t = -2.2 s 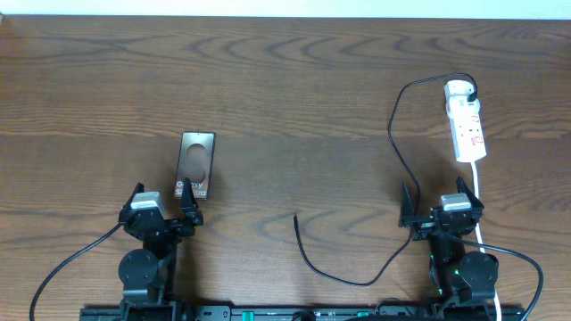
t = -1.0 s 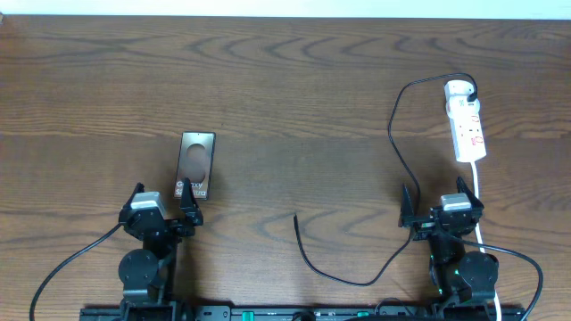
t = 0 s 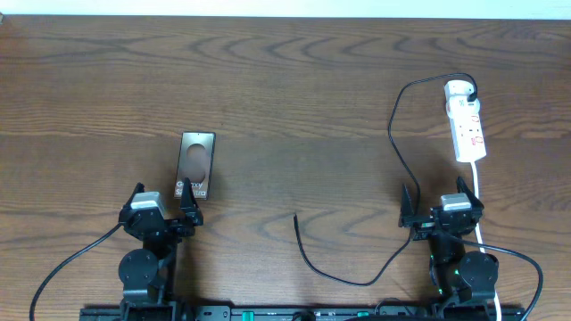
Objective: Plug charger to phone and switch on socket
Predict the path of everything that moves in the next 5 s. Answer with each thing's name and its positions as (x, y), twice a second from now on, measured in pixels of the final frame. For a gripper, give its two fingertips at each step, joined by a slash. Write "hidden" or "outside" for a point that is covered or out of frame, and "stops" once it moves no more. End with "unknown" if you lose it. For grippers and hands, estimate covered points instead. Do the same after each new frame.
robot's left gripper: (146, 184)/(188, 181) (146, 184)/(188, 181) (146, 184)/(188, 181) (135, 146)/(181, 141) (155, 127)/(195, 124) (158, 133)/(202, 131) (168, 156)/(210, 154) (172, 159)/(212, 158) (176, 162)/(215, 162) (177, 156)/(216, 156) (179, 160)/(217, 163)

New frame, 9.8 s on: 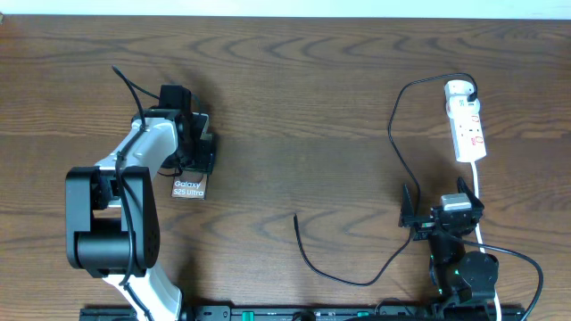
Galaxy smartphone: (193, 165) (193, 165) (193, 165) (197, 162) (217, 140) (232, 124) (242, 112) (245, 109) (245, 106) (242, 107) (237, 113)
robot's left gripper: (183, 162)/(210, 167) (183, 163)/(210, 167) (183, 163)/(210, 167) (184, 165)/(211, 169) (198, 146)/(225, 147) (232, 119)/(247, 103) (242, 125)/(242, 92) (246, 128)/(242, 90) (247, 127)/(241, 91) (246, 127)/(241, 91) (238, 133)/(234, 99)
robot's right gripper: (406, 185)/(456, 179) (406, 185)/(456, 179) (406, 185)/(456, 179) (406, 185)/(456, 179) (406, 185)/(456, 179) (406, 185)/(456, 179) (406, 185)/(456, 179) (406, 185)/(456, 179) (406, 185)/(456, 179) (406, 185)/(455, 180) (404, 164)/(457, 150)

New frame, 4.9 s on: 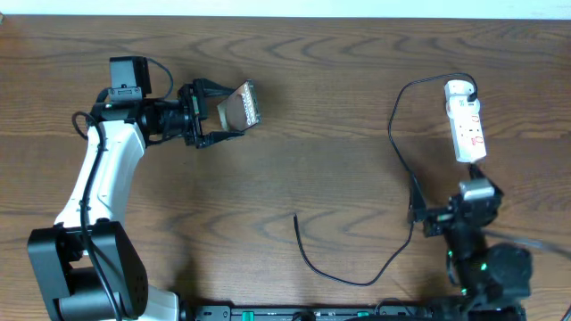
Galaxy smartphone: (239, 108) (228, 132) (220, 151) (226, 149) (232, 147) (244, 145) (248, 142) (250, 142) (252, 143) (254, 144) (259, 137)
robot's left gripper: (240, 129)/(234, 94) (223, 157)/(223, 125) (211, 167)/(214, 136) (216, 169)/(220, 138) (224, 162)/(226, 131) (240, 162)/(241, 130) (245, 157)/(245, 125) (245, 157)/(245, 125) (248, 159)/(249, 126) (248, 160)/(250, 128) (248, 163)/(250, 123)
robot's right gripper: (411, 172)/(466, 161) (356, 119)/(387, 102) (314, 114)/(323, 104) (259, 128)/(274, 129) (241, 135)/(260, 139) (234, 141)/(252, 144) (236, 142)/(250, 144) (241, 144)/(256, 148) (245, 144)/(256, 147) (250, 146)/(253, 147) (252, 146)/(252, 146)

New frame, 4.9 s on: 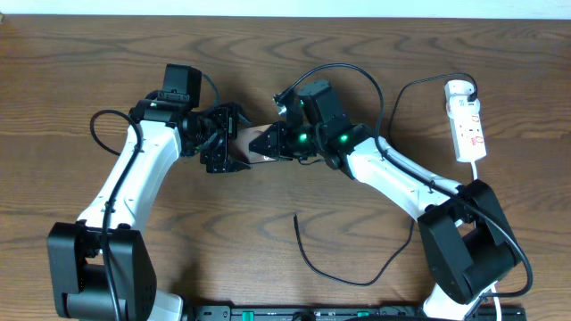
Galaxy smartphone: (254, 144) (280, 110) (306, 75) (296, 54) (280, 52) (269, 65) (261, 70) (259, 68) (241, 66) (196, 61) (173, 96)
robot's left gripper: (248, 163)/(250, 124) (249, 160)/(253, 120) (250, 105)/(259, 68) (247, 59)/(256, 28) (245, 50)/(249, 23) (245, 53)/(242, 23) (243, 52)/(239, 24) (241, 46)/(241, 44) (239, 44)/(239, 43) (174, 42)/(173, 40) (153, 75)/(153, 74)
robot's right gripper: (252, 147)/(252, 147) (260, 139)/(260, 139) (326, 92)/(327, 93) (309, 55)/(309, 56) (283, 55)/(283, 56) (268, 69)/(268, 69) (265, 75)/(265, 76) (263, 72)/(264, 72) (256, 63)/(262, 93) (271, 55)/(276, 85) (290, 110)/(324, 128)

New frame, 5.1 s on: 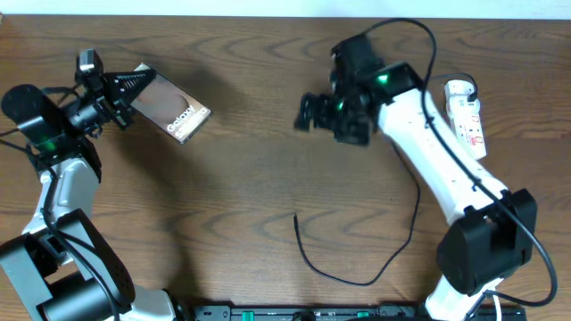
Galaxy smartphone: (168, 103) (157, 109) (138, 111) (130, 112) (130, 112) (130, 112) (130, 112) (130, 112) (130, 113) (160, 113) (202, 116)
black charger cable: (417, 203) (417, 203) (417, 203) (417, 203) (417, 203) (417, 203) (417, 203) (417, 203) (403, 197) (396, 193) (386, 195)
robot's left gripper: (155, 76)/(154, 75) (151, 81)/(150, 80) (113, 85)/(112, 84) (113, 85)/(112, 84) (113, 85)/(112, 84) (113, 85)/(112, 84) (113, 85)/(112, 84) (113, 85)/(112, 84) (114, 85)/(113, 84) (151, 81)/(150, 81) (198, 84)/(198, 83)
robot's right gripper: (297, 128)/(338, 139) (286, 187)/(327, 182) (275, 212)/(315, 205) (281, 224)/(304, 220) (289, 224)/(299, 223) (290, 227)/(300, 226) (292, 230)/(299, 229) (297, 231)/(297, 231) (277, 177)/(277, 177) (267, 175)/(267, 175) (253, 186)/(253, 186)

